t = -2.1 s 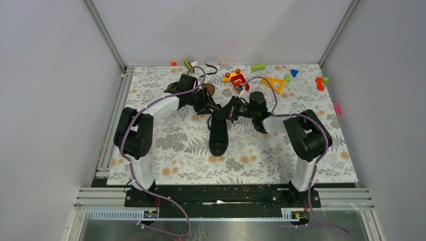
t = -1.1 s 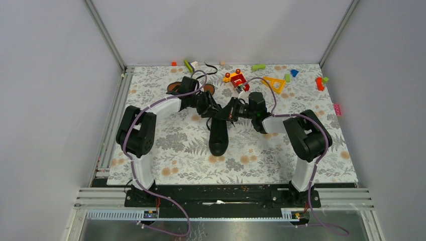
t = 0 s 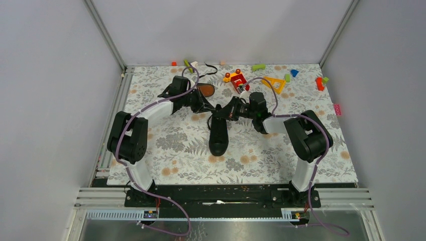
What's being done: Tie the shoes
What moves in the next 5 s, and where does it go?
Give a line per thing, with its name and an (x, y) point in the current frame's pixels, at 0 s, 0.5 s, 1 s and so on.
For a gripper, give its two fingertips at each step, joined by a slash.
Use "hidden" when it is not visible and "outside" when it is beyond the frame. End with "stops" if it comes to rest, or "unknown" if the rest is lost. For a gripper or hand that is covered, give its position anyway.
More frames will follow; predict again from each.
robot's left gripper: (214, 109)/(214, 109) (213, 111)/(213, 111) (213, 110)/(213, 110) (213, 110)/(213, 110) (211, 107)/(211, 107) (209, 113)/(209, 113) (209, 116)/(209, 116) (216, 121)/(216, 121) (219, 120)/(219, 120) (222, 116)/(222, 116) (225, 119)/(225, 119)

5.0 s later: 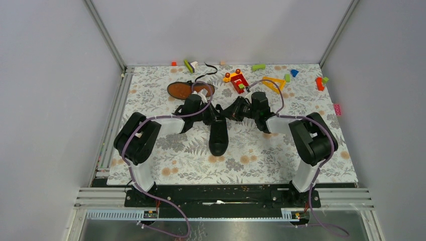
robot's right gripper: (220, 113)/(221, 114) (223, 115)/(225, 116) (223, 115)/(229, 117) (227, 116)/(233, 118) (225, 119)/(230, 120) (227, 118)/(231, 118) (225, 118)/(230, 117) (226, 119)/(231, 118) (226, 119)/(230, 119) (228, 119)/(228, 119) (219, 112)/(219, 112)

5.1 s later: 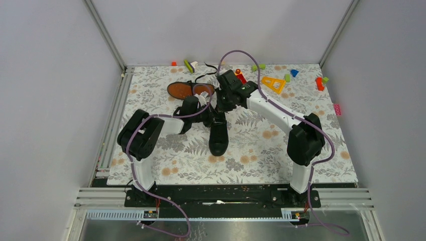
robot's left gripper: (226, 121)/(226, 121) (226, 120)/(226, 120) (226, 120)/(226, 120) (226, 120)/(226, 120) (225, 120)/(225, 120) (225, 120)/(225, 119) (222, 122)/(223, 121) (207, 130)/(209, 128) (211, 130)/(216, 126) (218, 124)/(221, 121) (217, 125)/(217, 125)
robot's right gripper: (218, 111)/(218, 111) (213, 111)/(213, 111) (217, 108)/(224, 109) (228, 119)/(233, 119) (225, 120)/(229, 119) (224, 123)/(225, 123) (226, 121)/(226, 121) (225, 121)/(225, 121) stops

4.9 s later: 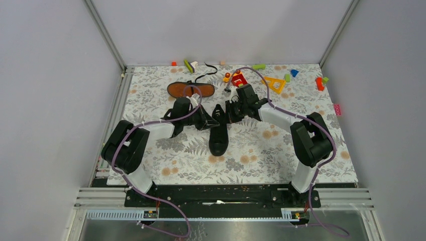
robot's left gripper: (219, 124)/(219, 124) (211, 130)/(211, 130) (204, 131)/(204, 131) (201, 128)/(201, 128) (199, 127)/(199, 127) (197, 125)/(198, 125) (197, 124)/(197, 124) (197, 123)/(197, 123) (197, 123)/(197, 123) (182, 121)/(197, 121) (162, 123)/(180, 118)
robot's right gripper: (223, 122)/(223, 122) (226, 125)/(226, 125) (230, 127)/(230, 127) (235, 129)/(235, 129) (238, 128)/(238, 128) (241, 123)/(241, 123) (243, 122)/(243, 122) (244, 121)/(244, 121) (244, 121)/(244, 121) (237, 121)/(253, 118) (252, 116)/(269, 117)

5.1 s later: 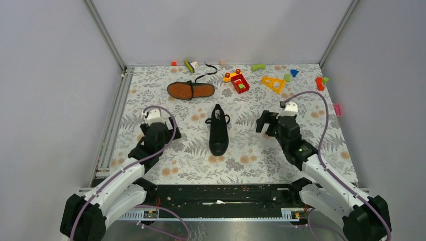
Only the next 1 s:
robot's left gripper: (158, 130)/(176, 126) (138, 125)/(156, 119) (144, 119)/(162, 116)
robot's right gripper: (258, 119)/(275, 121) (280, 121)/(298, 124) (279, 120)/(296, 122)

